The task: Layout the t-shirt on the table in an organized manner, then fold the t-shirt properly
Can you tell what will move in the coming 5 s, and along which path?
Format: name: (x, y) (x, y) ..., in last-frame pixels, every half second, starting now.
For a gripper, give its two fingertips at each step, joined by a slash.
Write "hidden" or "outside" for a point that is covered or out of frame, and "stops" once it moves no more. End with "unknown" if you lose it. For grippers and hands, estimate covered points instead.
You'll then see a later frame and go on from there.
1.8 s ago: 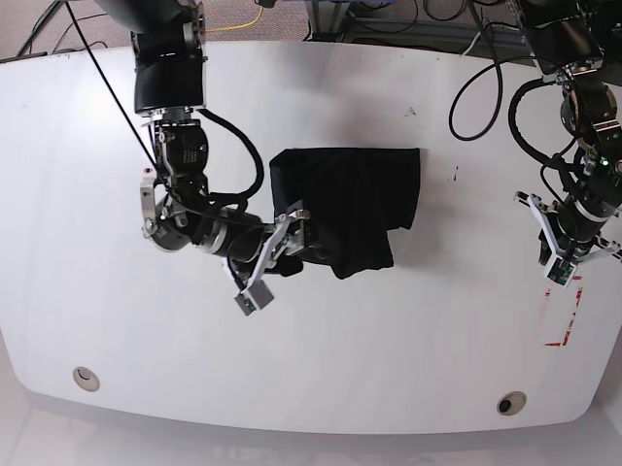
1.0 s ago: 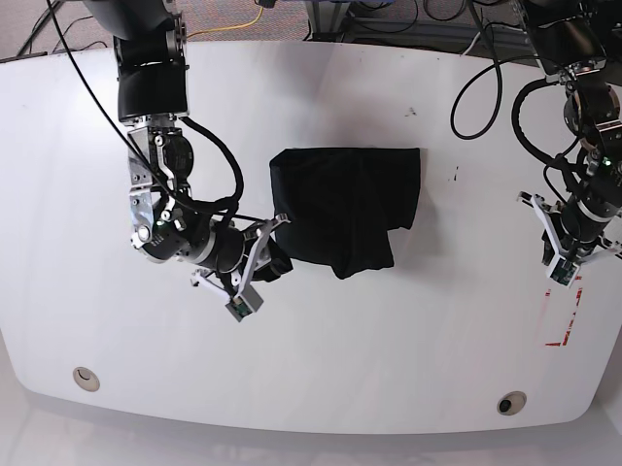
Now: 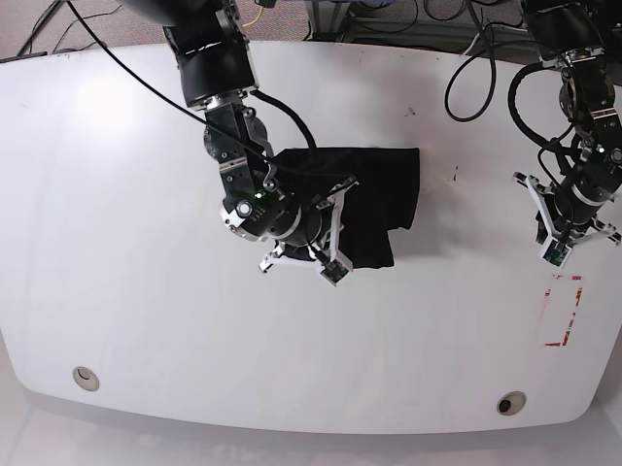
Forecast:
black t-shirt: (346, 204) (349, 203) (351, 203) (353, 203) (353, 203) (353, 202) (360, 198) (396, 193) (416, 198) stops
robot's left gripper: (539, 245)/(539, 245) (540, 245)/(540, 245) (539, 243)/(539, 243) (493, 240)/(493, 240) (401, 199)/(401, 198) (381, 169)/(381, 168) (396, 192)/(396, 191) (448, 227)/(448, 227) (405, 235)/(405, 235) (431, 192)/(431, 191) (442, 167)/(442, 166)
robot's right gripper: (338, 246)/(336, 248) (397, 219)/(395, 221) (426, 231)/(424, 233) (376, 252)/(374, 254) (292, 275)/(291, 277) (321, 252)/(320, 253) (313, 218)/(311, 219) (303, 203)/(301, 205) (326, 249)/(324, 250) (382, 255)/(380, 257) (381, 235)/(379, 237)

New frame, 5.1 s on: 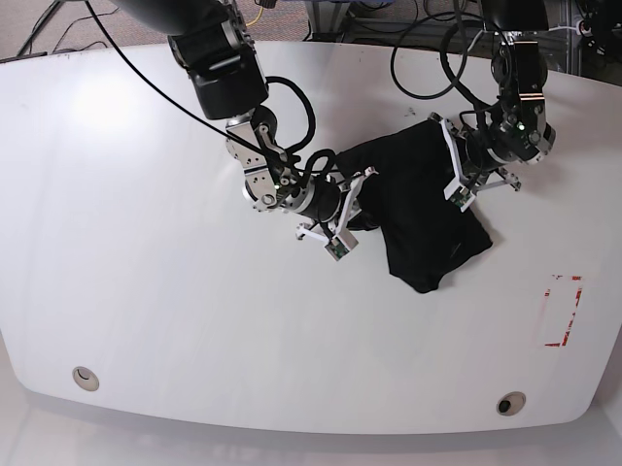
black t-shirt: (420, 199) (415, 204) (420, 202) (420, 202) (420, 202) (473, 188) (527, 174) (569, 152) (574, 149) (574, 149) (581, 151)
robot's left gripper: (444, 171)/(443, 171) (459, 186)/(458, 186) (479, 224)/(478, 223) (448, 291)/(448, 291) (376, 260)/(376, 259) (409, 235)/(408, 235) (497, 215)/(497, 215) (549, 237)/(549, 237) (521, 218)/(521, 218) (503, 137)/(503, 137) (552, 127)/(552, 127)
robot's right gripper: (376, 228)/(374, 230) (364, 205)/(362, 206) (351, 234)/(348, 236) (263, 244)/(260, 246) (243, 228)/(240, 230) (233, 222)/(231, 224) (223, 211)/(221, 212) stops

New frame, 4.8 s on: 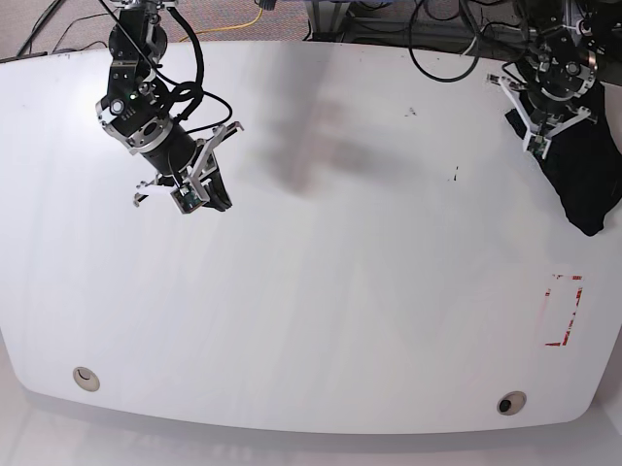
black t-shirt: (574, 149) (591, 153) (598, 154) (598, 154) (601, 155) (603, 155) (605, 155) stops
robot's left gripper: (525, 129)/(524, 129) (597, 117)/(597, 117) (615, 125)/(614, 125) (577, 169)/(577, 169) (587, 147)/(587, 147) (608, 147)/(608, 147) (595, 163)/(594, 163) (569, 188)/(569, 188) (587, 192)/(586, 192) (595, 204)/(594, 204) (573, 247)/(573, 247)
robot's right gripper: (225, 209)/(223, 211) (225, 208)/(223, 209) (226, 203)/(224, 205) (226, 203)/(223, 205) (226, 203)/(223, 205) (225, 198)/(223, 199) (226, 192)/(224, 194) (226, 192)/(224, 194) (226, 190)/(224, 192) (222, 193)/(220, 194) (191, 228)/(188, 229)

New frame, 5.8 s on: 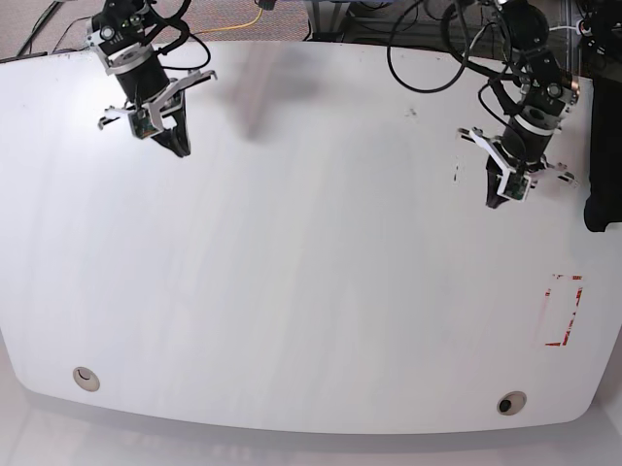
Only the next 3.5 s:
robot's left gripper: (499, 214)/(498, 214) (482, 134)/(482, 134) (480, 27)/(480, 27) outside outside outside outside (424, 5)/(424, 5)
robot's right gripper: (182, 163)/(179, 164) (194, 96)/(192, 97) (197, 32)/(195, 33) outside outside outside outside (233, 4)/(231, 4)

